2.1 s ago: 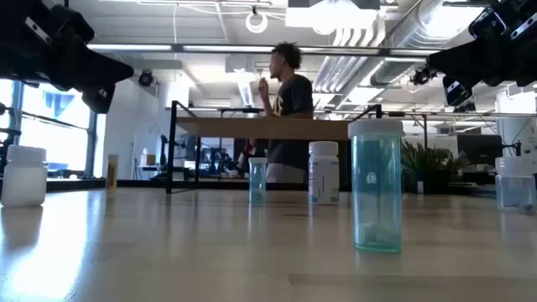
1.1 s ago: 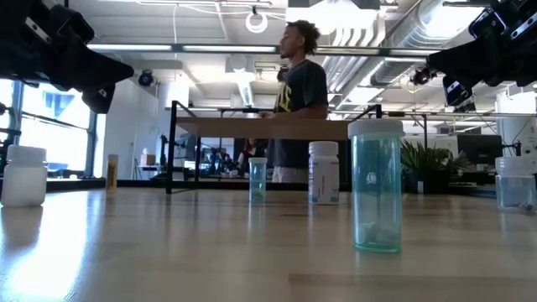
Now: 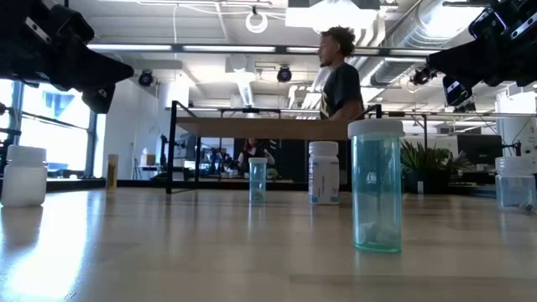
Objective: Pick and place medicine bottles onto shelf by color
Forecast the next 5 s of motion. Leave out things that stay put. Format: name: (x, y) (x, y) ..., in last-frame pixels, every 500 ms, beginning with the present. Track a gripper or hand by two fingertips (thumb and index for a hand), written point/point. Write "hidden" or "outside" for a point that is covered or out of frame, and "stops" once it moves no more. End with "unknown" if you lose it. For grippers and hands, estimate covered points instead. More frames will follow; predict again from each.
hand on the left: outside outside outside outside outside outside outside (130, 116)/(126, 117) (87, 103)/(82, 102) (44, 85)/(38, 83) (3, 71)/(0, 69)
hand on the right: outside outside outside (277, 116)/(272, 117) (253, 115)/(248, 117) (216, 117)/(211, 120) (177, 118)/(172, 122) (138, 120)/(133, 125) (91, 104)/(86, 107) (64, 110)/(55, 114) outside
robot's left gripper: (131, 71)/(131, 71) (131, 70)/(131, 70) (143, 67)/(143, 67) (144, 51)/(144, 51) (144, 49)/(144, 49) (144, 51)/(142, 43) (145, 39)/(140, 19) outside (217, 13)/outside (236, 81)/(242, 68) (249, 124)/(257, 115)
robot's right gripper: (428, 62)/(428, 62) (428, 61)/(428, 61) (428, 62)/(428, 62) (428, 62)/(428, 62) (428, 62)/(428, 62) (428, 62)/(428, 62) (428, 61)/(428, 61) (428, 61)/(428, 61) (427, 61)/(427, 61) (425, 62)/(425, 62) (418, 68)/(418, 68)

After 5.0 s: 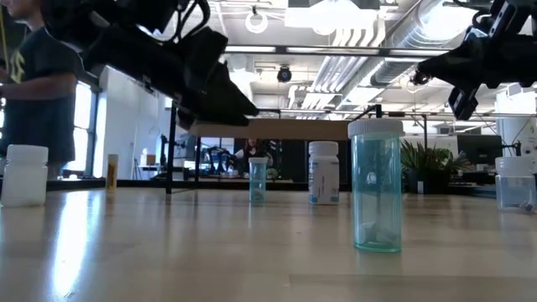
small teal pill bottle: (258, 180) (245, 185) (232, 189) (225, 191) stops
robot's left gripper: (249, 124)/(257, 115) (267, 147)/(278, 141) (257, 163)/(267, 163) (252, 152)/(262, 149) (227, 141)/(245, 125) (232, 121)/(247, 109) (226, 104)/(234, 100) (222, 114)/(237, 105) (222, 151)/(239, 144) (216, 180)/(233, 174) (212, 189)/(229, 184)
robot's right gripper: (418, 68)/(418, 68) (418, 68)/(418, 68) (419, 67)/(419, 67) (419, 67)/(419, 67) (419, 55)/(419, 55) (419, 55)/(419, 55) (419, 55)/(419, 55) (418, 56)/(418, 56) (418, 58)/(418, 58) (418, 67)/(418, 67) (418, 68)/(418, 68)

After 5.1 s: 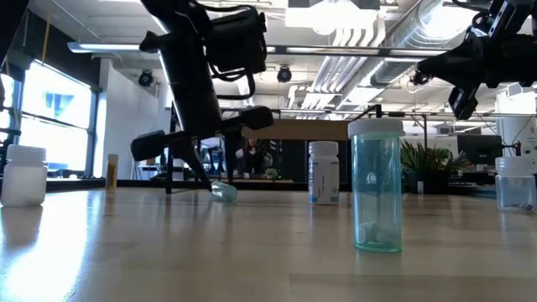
small teal pill bottle: (223, 191) (201, 192) (206, 181) (229, 163) (288, 69) (293, 74) (298, 80) (300, 93) (298, 102) (297, 103) (295, 105)
robot's left gripper: (212, 189)/(229, 184) (190, 197)/(207, 195) (187, 201)/(196, 201) (233, 168)/(241, 165) (293, 72)/(298, 68) (305, 49)/(309, 45) (307, 69)/(311, 68) (302, 95)/(307, 94) (299, 107)/(304, 106) (299, 110)/(304, 109) (295, 114)/(306, 112)

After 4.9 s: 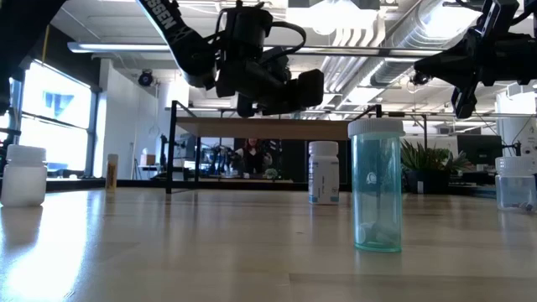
hand on the left: outside outside outside outside outside (77, 47)/(81, 49) (99, 45)/(103, 47) (134, 41)/(138, 44) (141, 43)/(145, 45) (145, 57)/(150, 59) (147, 77)/(152, 81)
hand on the right: outside outside outside outside (55, 87)/(58, 96) (76, 96)/(79, 105) (112, 102)/(114, 111) (148, 102)/(149, 111) (155, 106)/(155, 114) (153, 110)/(154, 117) (151, 109)/(154, 115)
robot's left gripper: (296, 111)/(305, 110) (295, 113)/(307, 112) (294, 112)/(306, 110) (291, 112)/(310, 109) (290, 101)/(309, 97) (290, 87)/(309, 82) (292, 47)/(308, 34) outside (299, 14)/outside (296, 11)/outside (264, 24)/outside
robot's right gripper: (414, 67)/(414, 67) (414, 67)/(414, 67) (414, 67)/(414, 67) (414, 67)/(414, 67) (414, 67)/(414, 67) (414, 67)/(414, 67) (415, 47)/(415, 47) (421, 9)/(421, 9) (417, 24)/(417, 24) (403, 22)/(402, 40) (387, 28)/(387, 48)

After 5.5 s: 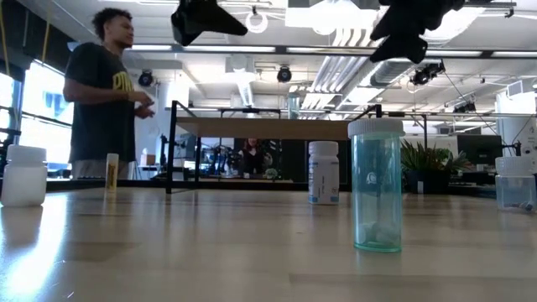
white labeled medicine bottle: (324, 173) (324, 173) (324, 173) (324, 173) (324, 173) (324, 173) (324, 173) (323, 166) (324, 129) (325, 93) (328, 72)
hand on the left: (149, 98)/(154, 102) (151, 100)/(155, 105) (153, 102)/(156, 107) (153, 101)/(156, 106) (152, 99)/(155, 105) (151, 99)/(154, 105) (152, 98)/(155, 104) (155, 99)/(157, 104) (156, 93)/(159, 98) (157, 88)/(161, 92) (157, 77)/(161, 80)
robot's left gripper: (244, 31)/outside (219, 5)/outside outside outside outside outside outside outside outside outside outside
robot's right gripper: (369, 41)/(369, 61) (338, 41)/(342, 64) (318, 29)/(324, 51) (308, 77)/(322, 92) (312, 119)/(332, 130) (314, 138)/(335, 146) (315, 156)/(335, 161) (320, 152)/(335, 157) (301, 57)/(313, 66) (303, 29)/(313, 34) (327, 66)/(336, 69)

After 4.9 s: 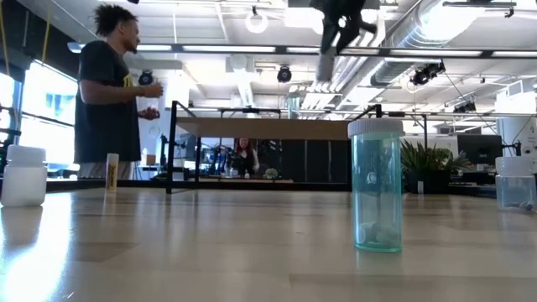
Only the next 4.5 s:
white labeled medicine bottle: (326, 64) (336, 104) (334, 110) stops
hand on the left: (159, 84)/(163, 87) (151, 49)/(156, 53) (133, 34)/(137, 33) (131, 34)/(134, 33) (128, 31)/(131, 29) (129, 32)/(133, 31) (134, 35)/(138, 34) (134, 37)/(138, 36) (132, 38)/(136, 36) outside
robot's left gripper: outside outside outside (180, 8)/outside (161, 35)/(171, 29) (122, 74)/(138, 66) (106, 106)/(130, 100) (103, 126)/(126, 126) (104, 132)/(124, 133) (107, 130)/(124, 132)
robot's right gripper: (323, 56)/(333, 59) (331, 95)/(340, 96) (329, 103)/(339, 104) (325, 99)/(338, 102) (324, 77)/(337, 82) (327, 60)/(341, 65) stops

